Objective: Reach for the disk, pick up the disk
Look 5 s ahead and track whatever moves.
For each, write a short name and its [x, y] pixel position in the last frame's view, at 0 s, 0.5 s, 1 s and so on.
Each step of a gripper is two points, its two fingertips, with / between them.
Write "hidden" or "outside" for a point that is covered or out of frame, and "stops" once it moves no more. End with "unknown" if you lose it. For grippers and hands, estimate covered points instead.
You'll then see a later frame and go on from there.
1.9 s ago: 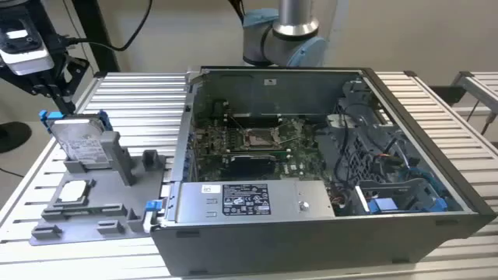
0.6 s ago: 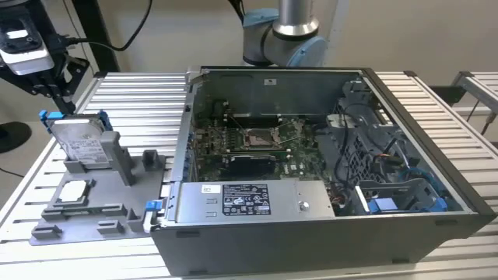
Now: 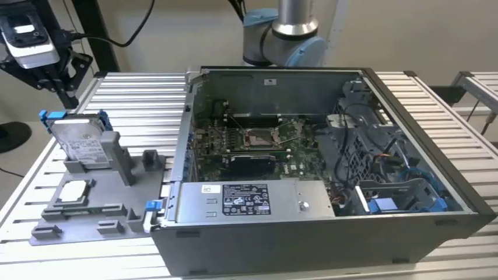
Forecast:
black two-finger gripper: [69, 108]/[75, 107] [64, 106]/[70, 105] [58, 106]/[64, 104] [51, 106]/[58, 104] [48, 106]/[55, 105] [47, 106]/[53, 105] stops

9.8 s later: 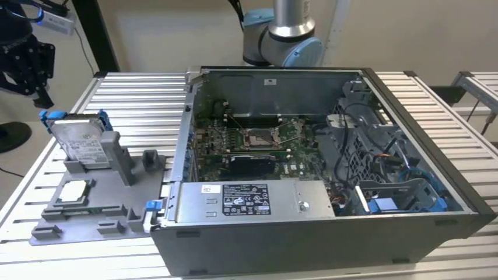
black two-finger gripper: [45, 108]/[50, 106] [46, 108]/[50, 106] [46, 109]/[50, 106] [46, 109]/[50, 106] [46, 109]/[50, 106] [43, 111]/[51, 103] [39, 114]/[54, 100] [39, 115]/[55, 99] [40, 117]/[57, 101] [43, 119]/[59, 103] [46, 122]/[61, 106]

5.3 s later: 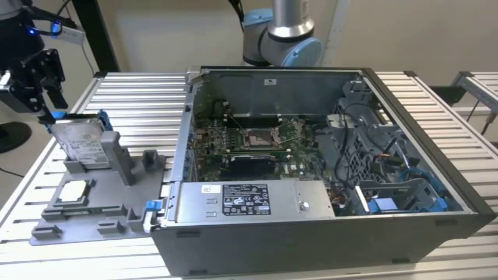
black two-finger gripper: [47, 124]/[62, 108] [51, 128]/[65, 112] [54, 131]/[67, 117] [57, 134]/[70, 120] [59, 137]/[72, 122] [62, 140]/[74, 125] [65, 142]/[76, 128] [66, 145]/[78, 130] [68, 146]/[79, 132] stops

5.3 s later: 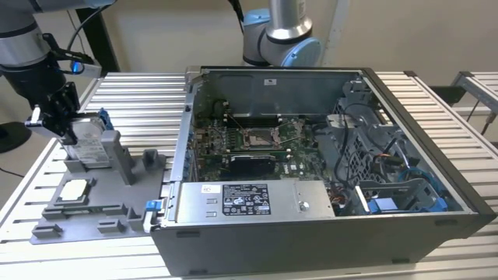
hard disk in blue caddy: [84, 139] [84, 139] [84, 139] [84, 139] [84, 139] [83, 136] [82, 133] [81, 129] [79, 125] [78, 121] [76, 117]
black two-finger gripper: [70, 144]/[77, 135] [70, 144]/[77, 135] [70, 144]/[77, 135] [70, 144]/[77, 135] [71, 144]/[78, 135] [69, 142]/[76, 132] [67, 138]/[74, 129] [64, 135]/[71, 125] [62, 130]/[69, 121] [59, 126]/[66, 117] [56, 121]/[64, 112]

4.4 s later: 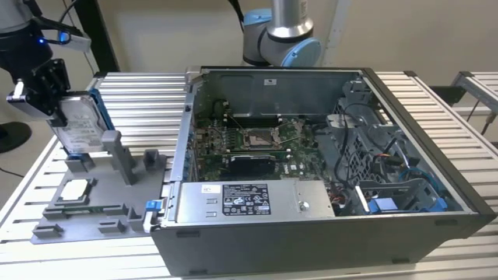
hard disk in blue caddy: [78, 122] [77, 118] [75, 114] [73, 109] [71, 104] [69, 99] [66, 93] [63, 86] [59, 79] [56, 72] [52, 65]
black two-finger gripper: [59, 127]/[67, 117] [57, 122]/[64, 113] [53, 117]/[61, 108] [50, 112]/[58, 102] [47, 107]/[55, 97] [44, 102]/[52, 92] [40, 96]/[48, 86] [35, 88]/[44, 79] [30, 80]/[39, 71] [26, 73]/[35, 64] [21, 67]/[30, 57]

